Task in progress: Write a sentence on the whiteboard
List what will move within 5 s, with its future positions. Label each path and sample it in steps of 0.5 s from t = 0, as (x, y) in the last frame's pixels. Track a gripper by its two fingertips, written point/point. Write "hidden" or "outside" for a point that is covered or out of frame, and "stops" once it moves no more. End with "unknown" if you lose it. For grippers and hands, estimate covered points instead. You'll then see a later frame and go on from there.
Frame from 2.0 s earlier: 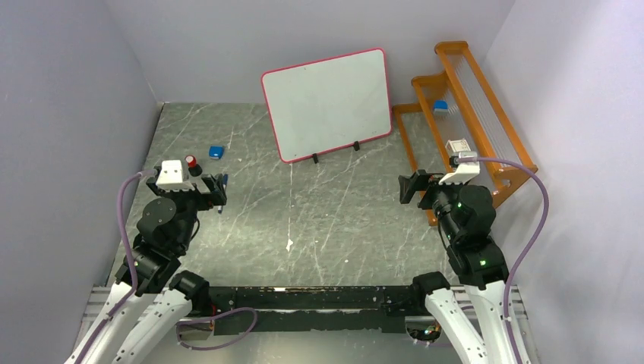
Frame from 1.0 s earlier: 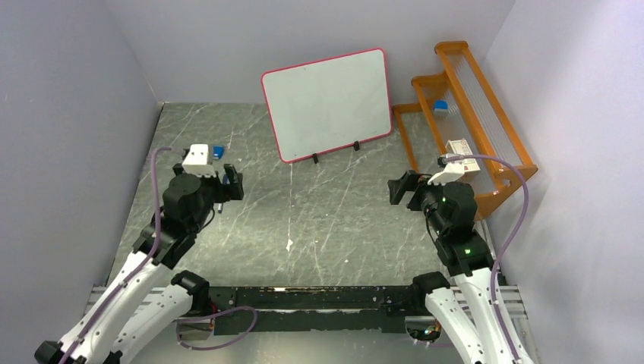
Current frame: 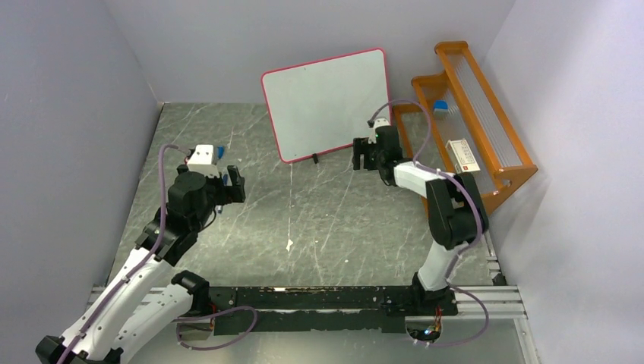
red-framed whiteboard: (329, 105) (329, 105) (330, 110) (331, 125) (324, 146) (317, 158) (320, 163) stops
robot's left gripper: (212, 176)/(243, 177) (214, 177)/(245, 179) (215, 177)/(245, 179) (215, 177)/(246, 179) (214, 176)/(245, 179) (211, 176)/(242, 177) (208, 176)/(239, 176) (208, 176)/(239, 176) (207, 176)/(238, 175) (198, 179)/(229, 173) (201, 182)/(227, 176)
robot's right gripper: (353, 160)/(373, 158) (347, 151)/(360, 149) (353, 148)/(354, 148) (354, 172)/(356, 171) (351, 194)/(353, 193) (347, 205)/(349, 204) (346, 212)/(348, 211) (351, 214)/(356, 213) (351, 207)/(371, 206) (373, 173)/(403, 177) (392, 176)/(424, 178)

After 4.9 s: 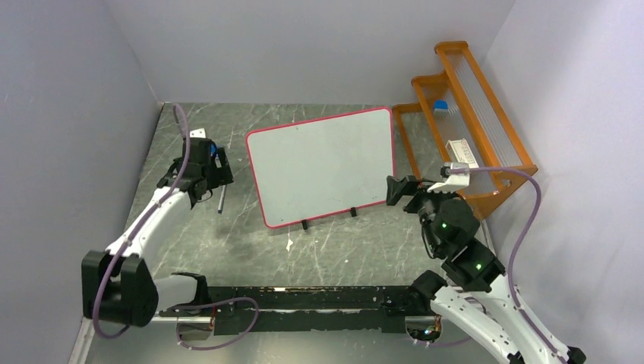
white marker pen: (222, 195) (222, 195) (222, 195) (220, 197) (226, 190) (253, 184) (278, 180) (294, 177) (298, 176) (300, 173) (317, 167)
blue marker cap: hidden hidden hidden hidden hidden hidden (269, 160) (282, 159) (284, 158) (286, 156) (300, 154)
robot's left gripper: (199, 182)/(226, 175) (213, 187)/(229, 184) (219, 189)/(227, 188) (223, 190)/(224, 190) (220, 177)/(221, 177) (231, 165)/(232, 164) (282, 172)/(283, 172) (289, 168)/(290, 168) (293, 167)/(294, 167) (292, 171)/(296, 165) (279, 155)/(294, 156)
robot's right gripper: (390, 176)/(421, 178) (402, 178)/(434, 181) (404, 180)/(436, 183) (399, 179)/(430, 183) (377, 185)/(407, 182) (338, 189)/(363, 176) (307, 198)/(329, 179) (294, 198)/(312, 184) (300, 186)/(303, 184) (298, 187)/(300, 185) (321, 176)/(323, 175)

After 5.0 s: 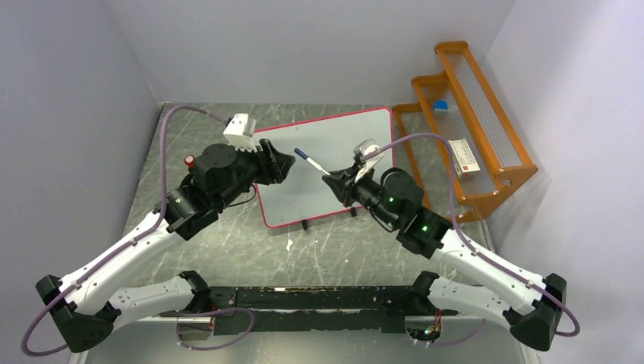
white marker pen: (318, 167) (326, 191) (324, 201) (321, 204) (318, 203) (317, 205) (317, 206) (315, 205) (314, 203) (316, 204) (325, 202)
blue marker cap: (301, 154) (306, 184) (304, 197) hidden hidden hidden hidden hidden hidden hidden hidden
robot's left gripper: (278, 155)/(294, 157) (285, 163)/(299, 192) (307, 189)/(307, 214) (309, 203)/(309, 206) (306, 205)/(306, 206) (305, 206)/(305, 208) (304, 207)/(304, 209) (303, 207)/(303, 208) (305, 205)/(305, 207) (306, 206)/(306, 207) (308, 201)/(307, 203)
robot's right gripper: (323, 176)/(325, 175) (334, 196)/(335, 194) (336, 206)/(337, 204) (332, 209)/(333, 207) (323, 211)/(329, 197) (321, 213)/(326, 201) (322, 208)/(323, 206) (320, 207)/(321, 204) (318, 206)/(320, 202) (320, 205)/(321, 204) (331, 204)/(332, 203)

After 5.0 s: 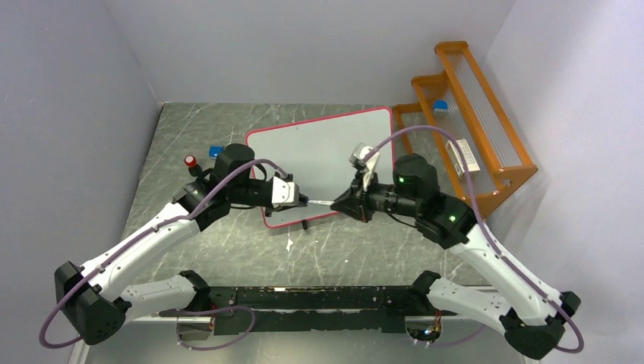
white marker pen: (325, 202) (358, 200) (380, 192) (384, 190) (384, 190) (384, 190) (378, 188) (368, 186) (350, 184) (339, 183) (327, 188)
robot's left gripper: (307, 201)/(307, 203) (304, 207)/(304, 209) (322, 241)/(322, 242) (322, 257)/(323, 258) (325, 252)/(328, 260) (333, 220)/(342, 239) (296, 154)/(319, 176) (241, 120)/(266, 130) (242, 135)/(256, 140) (258, 141)/(262, 144) (266, 155)/(266, 156)
robot's right gripper: (332, 204)/(333, 203) (361, 202)/(362, 201) (382, 193)/(383, 192) (387, 193)/(388, 192) (387, 193)/(388, 192) (386, 193)/(388, 192) (384, 191)/(385, 191) (369, 185)/(371, 184) (353, 185)/(354, 184) (342, 184)/(343, 183) (329, 190)/(331, 189)

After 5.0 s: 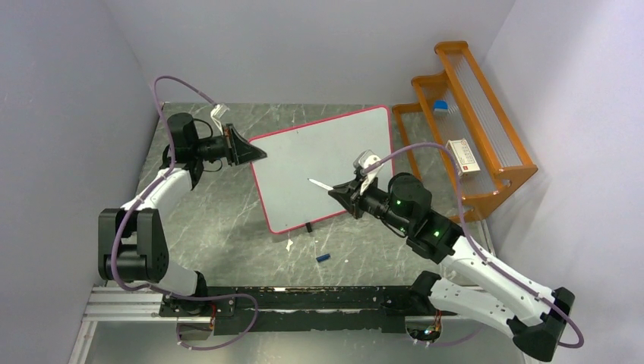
white marker pen: (328, 188) (304, 189) hidden hidden hidden hidden hidden hidden hidden hidden hidden
robot's right gripper: (330, 189)/(331, 188) (305, 191)/(306, 190) (287, 190)/(288, 189) (281, 186)/(283, 185) (279, 185)/(281, 184) (278, 182)/(279, 181) (278, 182)/(279, 181) (279, 186)/(280, 186) (280, 194)/(282, 193) (281, 202)/(282, 201) (282, 188)/(283, 187)

